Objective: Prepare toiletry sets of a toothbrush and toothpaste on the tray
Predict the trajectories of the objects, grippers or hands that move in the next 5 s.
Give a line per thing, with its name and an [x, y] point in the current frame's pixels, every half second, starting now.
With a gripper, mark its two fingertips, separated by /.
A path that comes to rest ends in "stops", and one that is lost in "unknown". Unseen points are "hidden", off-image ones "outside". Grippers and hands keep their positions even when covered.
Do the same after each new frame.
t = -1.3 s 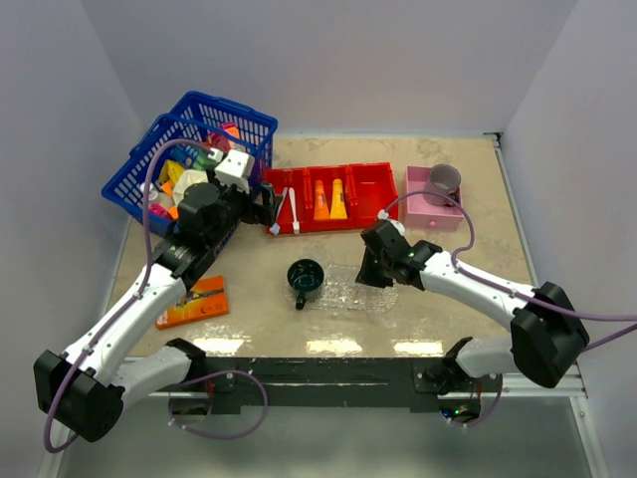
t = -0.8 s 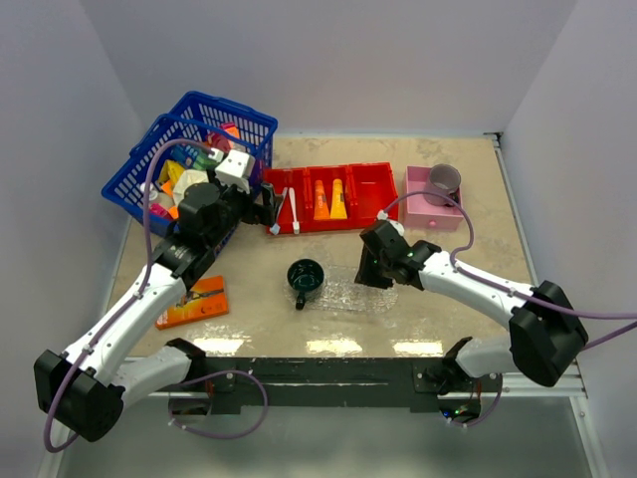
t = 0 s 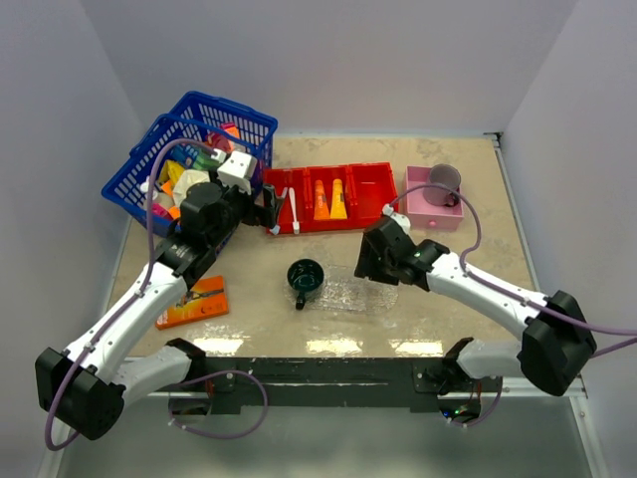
purple mug with black handle: [443, 185] [443, 185] [443, 185] [443, 185] [443, 185] [443, 185] [441, 186] [438, 187] [437, 188] [439, 181] [426, 178]
robot's right gripper: [357, 271]/[375, 275] [364, 234]/[383, 235] [403, 176]/[420, 178] [431, 159]/[446, 160] [430, 181]/[444, 180] [426, 180]/[439, 179] [423, 186]/[432, 184] [426, 188]/[430, 187] [427, 187]/[429, 186] [428, 185]/[430, 185] [423, 171]/[425, 170]

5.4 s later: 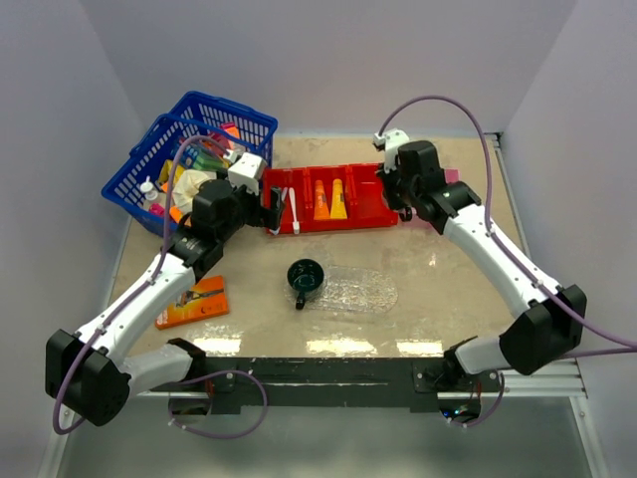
purple mug with black handle: [401, 197] [402, 236] [399, 269] [390, 282] [387, 285] stops
robot's right gripper: [387, 192]/[389, 191] [392, 233]/[394, 232] [386, 264]/[387, 263] [372, 276]/[374, 276] [372, 282]/[373, 282] [371, 284]/[372, 283] [371, 286]/[373, 285] [371, 285]/[373, 284] [370, 285]/[377, 283] [373, 283]/[383, 280] [373, 266]/[390, 262]

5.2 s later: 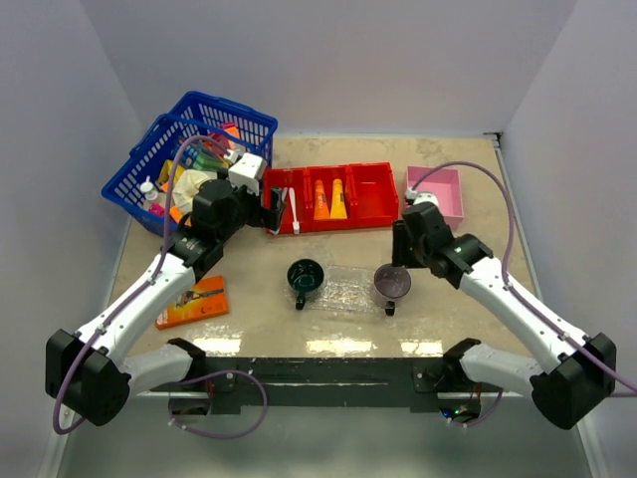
robot's right gripper: [393, 256]/[409, 255] [401, 265]/[414, 265] [400, 274]/[409, 274] [400, 275]/[404, 275] [398, 275]/[401, 275] [394, 274]/[407, 273] [376, 270]/[391, 267] [365, 279]/[372, 278] [364, 284]/[369, 283] stops

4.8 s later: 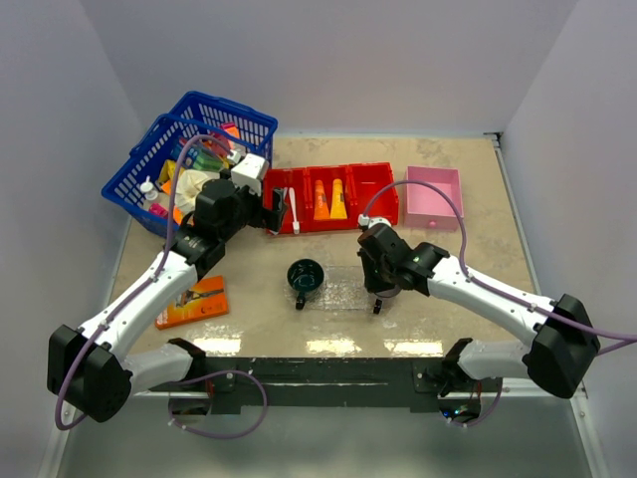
robot's left gripper: [253, 193]/[286, 205] [253, 193]/[286, 205] [254, 193]/[287, 206] [255, 193]/[288, 207] [256, 193]/[288, 207] [256, 193]/[288, 207] [256, 193]/[288, 207] [254, 192]/[287, 205] [236, 185]/[271, 195] stops
robot's right gripper: [367, 284]/[368, 284] [369, 287]/[380, 284] [396, 274]/[411, 274] [397, 287]/[406, 288] [398, 288]/[402, 289] [398, 288]/[401, 289] [392, 288]/[407, 289] [391, 261]/[412, 262] [326, 223]/[344, 218] [332, 195]/[347, 193] [329, 201]/[343, 197]

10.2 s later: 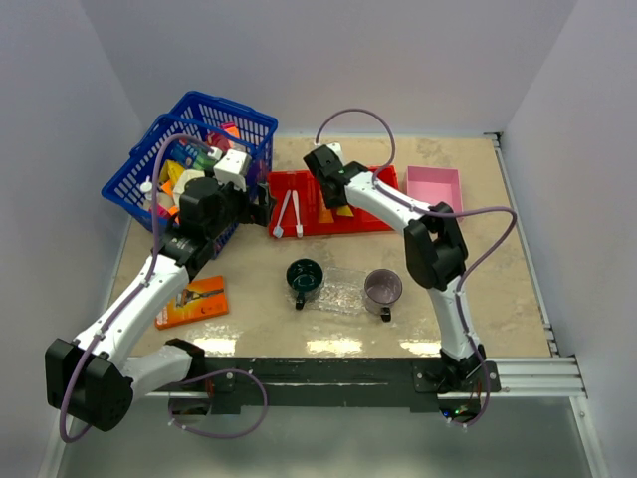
yellow toothpaste tube: [339, 198] [340, 201] [335, 205] [329, 202] [324, 205] [323, 210] [325, 214] [327, 218] [328, 219] [328, 212] [322, 235]
robot's left gripper: [242, 189]/[275, 199] [243, 190]/[276, 200] [260, 198]/[289, 212] [285, 196]/[303, 223] [306, 192]/[317, 226] [315, 194]/[323, 229] [316, 199]/[323, 229] [323, 214]/[324, 225] [324, 224]/[325, 229] [326, 216]/[328, 220] [330, 231]/[331, 235]
robot's right gripper: [339, 201]/[345, 200] [340, 201]/[345, 200] [337, 207]/[340, 206] [332, 205]/[334, 205] [328, 206]/[330, 205] [324, 212]/[326, 212] [323, 218]/[325, 217] [327, 215]/[328, 214] [333, 203]/[341, 200] [356, 193]/[371, 188] [329, 219]/[342, 209]

